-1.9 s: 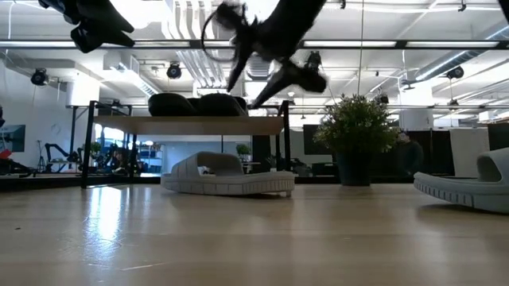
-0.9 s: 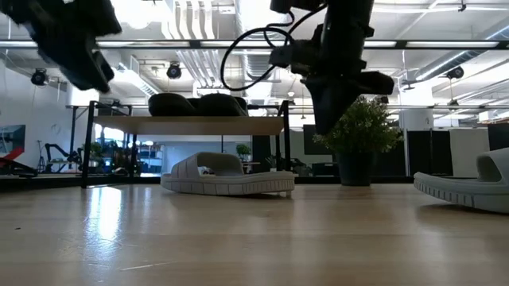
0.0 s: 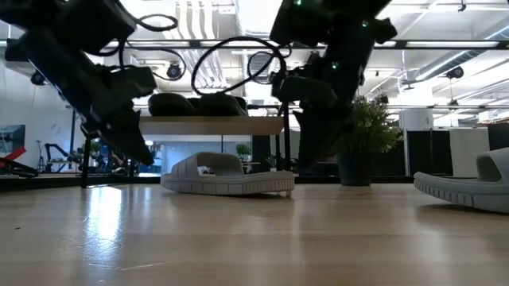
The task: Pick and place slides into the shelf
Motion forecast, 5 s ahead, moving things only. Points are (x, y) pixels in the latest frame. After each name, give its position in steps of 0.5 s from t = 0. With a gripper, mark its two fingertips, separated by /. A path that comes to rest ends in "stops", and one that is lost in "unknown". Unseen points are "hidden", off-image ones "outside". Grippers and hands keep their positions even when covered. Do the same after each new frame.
light grey slide sandal: (227, 176) (225, 176) (222, 176) (212, 176) (198, 176) (198, 176) (204, 176) (224, 176) (231, 176) (223, 176) (217, 176)
robot's left gripper: (152, 161)/(152, 161) (158, 162)/(158, 162) (150, 153)/(150, 153) (143, 158)/(144, 158) (132, 166)/(132, 166) (143, 172)/(143, 172) (169, 172)/(169, 172) (200, 169)/(200, 169) (173, 114)/(173, 114) (155, 89)/(155, 89) (155, 88)/(155, 88)
robot's right gripper: (302, 172)/(302, 172) (250, 193)/(250, 193) (287, 187)/(287, 187) (240, 186)/(240, 186) (246, 172)/(246, 172) (255, 98)/(255, 98) (260, 94)/(260, 94) (265, 97)/(265, 97) (296, 154)/(296, 154) (247, 189)/(247, 189) (334, 180)/(334, 180)

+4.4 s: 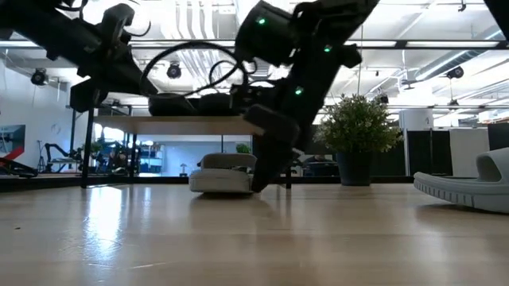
light grey slide sandal: (480, 184) (480, 184) (480, 184) (477, 184) (463, 180) (451, 181) (451, 181) (441, 183) (390, 193) (379, 195) (379, 195)
robot's left gripper: (155, 91)/(155, 91) (154, 87)/(154, 87) (159, 92)/(160, 92) (158, 90)/(161, 82) (157, 90)/(159, 81) (159, 93)/(161, 84) (180, 83)/(182, 72) (183, 66)/(183, 53) (182, 59)/(182, 47) (170, 20)/(169, 13) (247, 65)/(255, 26)
robot's right gripper: (255, 191)/(255, 191) (311, 184)/(311, 184) (480, 100)/(486, 103) outside (458, 140)/(468, 147) (338, 99)/(339, 102) (420, 31)/(426, 49) outside (382, 181)/(382, 181) (398, 161)/(398, 161) (455, 80)/(456, 90)

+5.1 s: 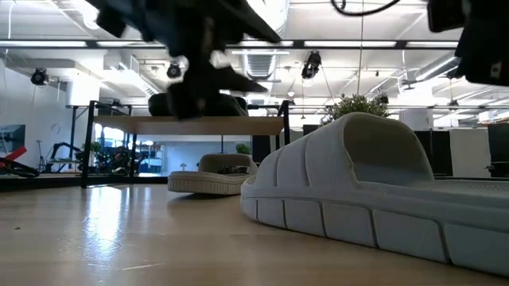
light grey slide sandal: (379, 195) (383, 195) (383, 195) (383, 195) (383, 195) (383, 195) (385, 195) (303, 165) (73, 163) (73, 177) (73, 183)
robot's left gripper: (262, 87)/(274, 45) (300, 135)/(320, 85) (287, 154)/(308, 113) (285, 154)/(304, 109) (286, 161)/(306, 122) (305, 169)/(328, 128) (316, 159)/(329, 126) (257, 86)/(257, 86) (59, 100)/(59, 100) (83, 151)/(86, 141) (46, 115)/(45, 99)
robot's right gripper: (459, 62)/(460, 75) (463, 49)/(463, 64) (464, 76)/(464, 88) (465, 78)/(464, 89) (465, 78)/(464, 90) (465, 78)/(464, 89) (466, 80)/(466, 90) (467, 84)/(466, 93) (411, 32)/(411, 45) (369, 39)/(369, 56) (381, 54)/(381, 68)

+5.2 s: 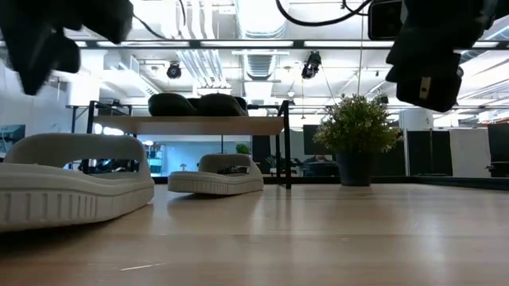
light grey slide sandal: (73, 183) (73, 183) (86, 185) (89, 185) (89, 185) (101, 183) (120, 179) (118, 179) (115, 179) stops
robot's left gripper: (30, 92)/(21, 73) outside (15, 188)/(15, 188) (17, 143)/(17, 143) (113, 103)/(113, 103) (130, 170)/(130, 170) (162, 104)/(162, 104) (94, 131)/(94, 131) (49, 173)/(49, 173) (105, 178)/(105, 178) (108, 111)/(108, 111)
robot's right gripper: (391, 69)/(390, 81) (409, 92)/(408, 102) (400, 96)/(399, 105) (408, 107)/(407, 115) (385, 105)/(385, 112) (382, 106)/(383, 111) (382, 106)/(383, 111) (384, 106)/(384, 111) (387, 110)/(388, 115) (387, 111)/(387, 116) (391, 107)/(392, 111)

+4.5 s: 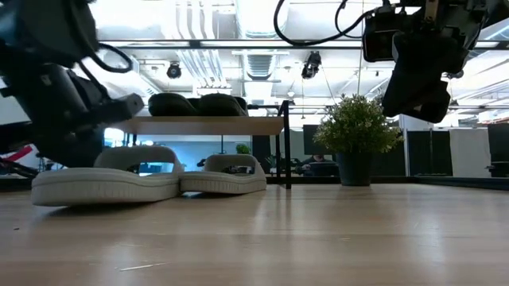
light grey slide sandal: (224, 176) (224, 176) (224, 176) (222, 176) (218, 176) (214, 176) stops
light grey slide sandal: (111, 179) (111, 179) (111, 179) (110, 179) (109, 179) (109, 179) (108, 179) (118, 178) (134, 177) stops
robot's left gripper: (105, 178)/(105, 178) (108, 111)/(108, 111) (85, 20)/(85, 20) outside (15, 174)/(15, 174) (40, 147)/(40, 147) (16, 170)/(16, 170) (66, 197)/(66, 197) (127, 200)/(127, 200) (84, 159)/(84, 159) (72, 157)/(72, 157)
robot's right gripper: (387, 111)/(387, 116) (391, 107)/(392, 111) (285, 123)/(285, 123) (210, 156)/(210, 156) (220, 185)/(220, 185) (209, 122)/(209, 122) (281, 97)/(281, 97) (307, 129)/(307, 129) (301, 129)/(301, 129) (301, 127)/(301, 127) (300, 131)/(300, 131)

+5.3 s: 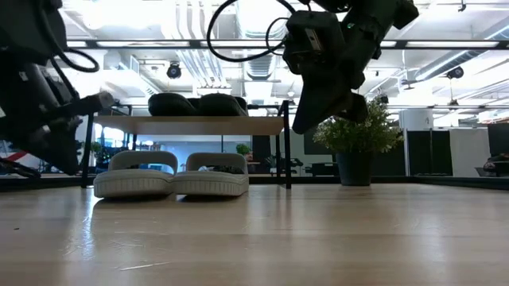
light grey slide sandal: (212, 176) (216, 176) (221, 176) (226, 176) (219, 176) (212, 176) (204, 177) (194, 177) (187, 177) stops
light grey slide sandal: (136, 176) (141, 176) (147, 176) (152, 176) (149, 176) (141, 176) (131, 176) (121, 176) (112, 176) stops
robot's left gripper: (76, 170)/(76, 170) (113, 178)/(113, 178) (124, 167)/(124, 167) (93, 119)/(93, 119) (123, 48)/(123, 48) (108, 60)/(108, 60) (94, 68)/(94, 68) (80, 84)/(80, 84) (55, 95)/(55, 95) (62, 141)/(62, 141) (48, 196)/(48, 196)
robot's right gripper: (298, 132)/(298, 132) (295, 133)/(295, 133) (289, 128)/(289, 128) (286, 161)/(286, 161) (257, 181)/(257, 181) (227, 174)/(227, 174) (260, 183)/(260, 183) (249, 172)/(249, 172) (246, 170)/(246, 170) (276, 173)/(276, 173) (242, 141)/(242, 141)

